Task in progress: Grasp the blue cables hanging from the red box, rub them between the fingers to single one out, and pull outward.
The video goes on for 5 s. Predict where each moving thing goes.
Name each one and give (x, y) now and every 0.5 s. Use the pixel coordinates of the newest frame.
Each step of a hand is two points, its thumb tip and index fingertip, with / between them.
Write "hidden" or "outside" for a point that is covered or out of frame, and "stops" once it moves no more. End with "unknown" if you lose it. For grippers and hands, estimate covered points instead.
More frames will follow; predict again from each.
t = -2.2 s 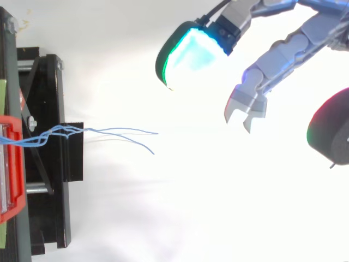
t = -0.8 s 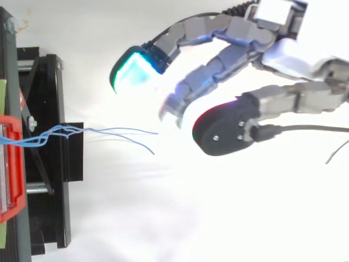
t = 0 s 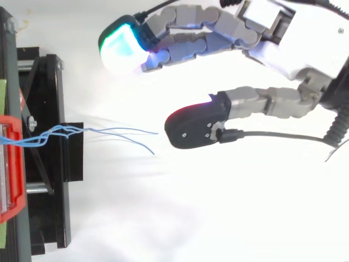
blue cable bundle: (67, 133) (67, 133) (67, 133) (67, 133) (67, 133) (67, 133) (67, 133) (67, 133) (66, 134) (65, 140) (65, 149)
robot hand with glowing fingertips: (162, 112)/(116, 70) (135, 138)/(99, 96) (134, 140)/(101, 104) (132, 145)/(98, 112) (130, 150)/(94, 116) (128, 155)/(91, 120) (121, 158)/(84, 122) (98, 155)/(62, 117) (84, 156)/(50, 122) (72, 160)/(43, 135) (77, 171)/(56, 153)

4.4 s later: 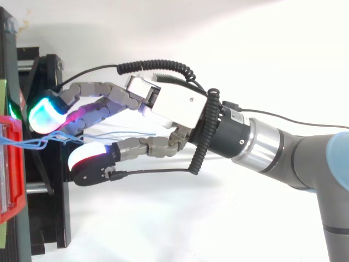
blue cable bundle: (65, 138) (65, 147) (65, 156) (66, 158) (68, 156) (68, 155) (67, 155) (67, 163) (66, 177) (65, 185) (63, 191)
robot hand with glowing fingertips: (71, 158)/(40, 132) (76, 169)/(54, 150) (81, 180)/(67, 168) (88, 181)/(80, 173) (96, 177)/(92, 169) (90, 172)/(88, 162) (81, 166)/(80, 153) (81, 178)/(79, 163) (88, 200)/(83, 186) (83, 211)/(76, 195) (67, 215)/(60, 202)

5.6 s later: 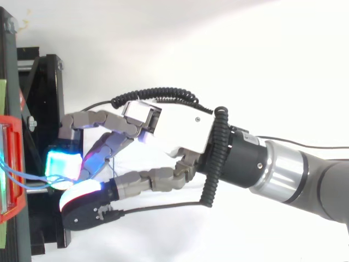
blue cable bundle: (64, 180) (66, 182) (79, 186) (81, 189) (80, 186) (88, 185) (97, 184) (99, 183) (103, 182) (105, 176) (106, 174)
robot hand with glowing fingertips: (63, 196)/(61, 188) (71, 195)/(67, 193) (97, 203)/(87, 197) (98, 198)/(97, 196) (96, 188)/(99, 191) (123, 192)/(122, 191) (148, 196)/(145, 192) (148, 188)/(152, 189) (157, 187)/(159, 183) (162, 176)/(163, 171) (167, 169)/(167, 166)

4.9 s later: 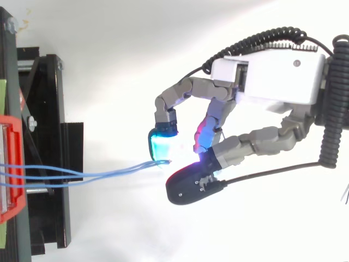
blue cable bundle: (105, 175) (107, 172) (101, 179) (99, 183) (101, 181) (103, 183) (102, 182) (100, 182) (100, 182) (106, 185) (107, 186)
robot hand with glowing fingertips: (166, 169)/(167, 165) (170, 169)/(168, 166) (162, 182)/(153, 174) (156, 176)/(152, 170) (160, 182)/(152, 173) (161, 184)/(153, 175) (163, 187)/(158, 177) (165, 190)/(163, 178) (166, 193)/(166, 180) (165, 192)/(163, 182) (165, 195)/(161, 185)

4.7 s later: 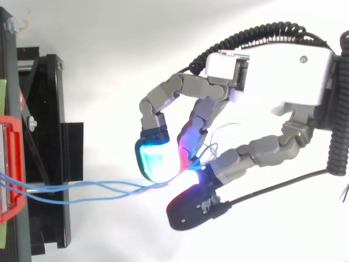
blue cable bundle: (108, 186) (106, 186) (105, 186) (108, 187) (107, 187) (104, 186) (100, 190) (98, 192) (102, 189) stops
robot hand with glowing fingertips: (165, 192)/(162, 182) (165, 198)/(161, 186) (163, 198)/(159, 188) (159, 191)/(156, 187) (159, 193)/(157, 190) (162, 202)/(161, 194) (159, 197)/(157, 193) (156, 190)/(156, 192) (164, 198)/(158, 194) (168, 203)/(159, 196) (163, 201)/(159, 196)

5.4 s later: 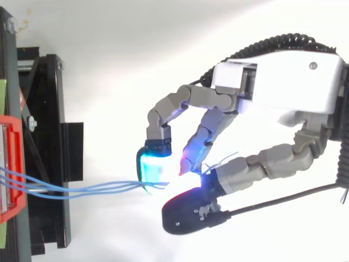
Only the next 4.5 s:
blue cable bundle: (107, 187) (104, 186) (100, 184) (101, 180) (103, 181) (107, 183) (110, 186) (112, 195) (114, 203) (116, 210)
robot hand with glowing fingertips: (163, 193)/(158, 193) (168, 201)/(163, 195) (160, 190)/(163, 194) (162, 194)/(165, 194) (168, 198)/(169, 193) (173, 199)/(174, 192) (179, 201)/(179, 192) (173, 207)/(171, 198) (167, 213)/(164, 205) (162, 218)/(158, 211)

